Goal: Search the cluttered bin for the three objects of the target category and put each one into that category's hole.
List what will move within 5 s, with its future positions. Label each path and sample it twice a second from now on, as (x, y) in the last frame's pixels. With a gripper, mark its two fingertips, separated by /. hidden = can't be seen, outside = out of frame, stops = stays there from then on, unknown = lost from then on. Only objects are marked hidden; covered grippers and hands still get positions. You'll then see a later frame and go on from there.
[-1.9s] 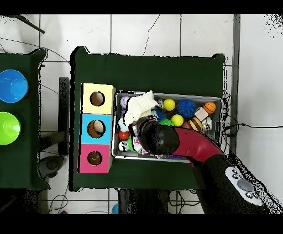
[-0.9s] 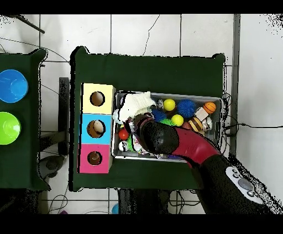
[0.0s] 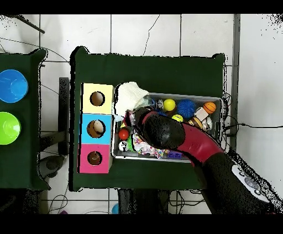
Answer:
cream knitted cloth: (130, 100) (133, 108) (141, 112) (150, 114) (159, 113) (174, 112) (186, 111) (194, 111) (196, 112) (189, 113) (170, 106)
light blue cloth: (132, 111) (132, 115) (142, 120) (154, 121) (166, 121) (178, 119) (189, 118) (196, 118) (198, 120) (193, 121) (174, 114)
white cloth with colourful print: (149, 144) (150, 144) (151, 145) (153, 145) (157, 143) (159, 142) stops
gripper: (131, 110)/(131, 110) (133, 118)/(133, 118) (145, 123)/(145, 123) (159, 123)/(159, 123) (173, 122)/(173, 122) (191, 121)/(191, 121) (207, 121)/(207, 121) (215, 119)/(215, 119) (216, 121)/(216, 121) (202, 121)/(202, 121) (180, 113)/(180, 113)

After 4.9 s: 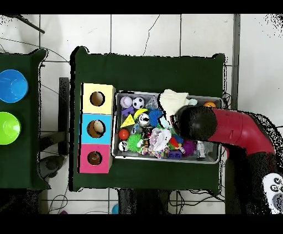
cream knitted cloth: (174, 107) (153, 103) (131, 100) (124, 98) (131, 101) stops
light blue cloth: (178, 114) (158, 110) (136, 107) (132, 109) (137, 115) stops
gripper: (184, 115)/(184, 115) (160, 111)/(160, 111) (139, 108)/(139, 108) (126, 110)/(127, 110) (123, 116)/(131, 110) (141, 123)/(149, 118) (169, 125)/(178, 121) (196, 129)/(205, 126) (196, 128)/(205, 126) (193, 127)/(201, 124) (192, 126)/(200, 123)

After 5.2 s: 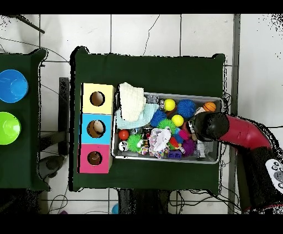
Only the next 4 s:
pink and blue spiky ball: (181, 136) (181, 136) (181, 136) (181, 136) (180, 136) (180, 136) (180, 137) (177, 140) (176, 141)
gripper: (191, 126)/(199, 123) (190, 127)/(198, 124) (189, 123)/(197, 120) (187, 121)/(194, 118) (187, 122)/(194, 119) (187, 122)/(194, 119) (185, 124)/(192, 121) (178, 132)/(185, 129) (174, 135)/(181, 132)

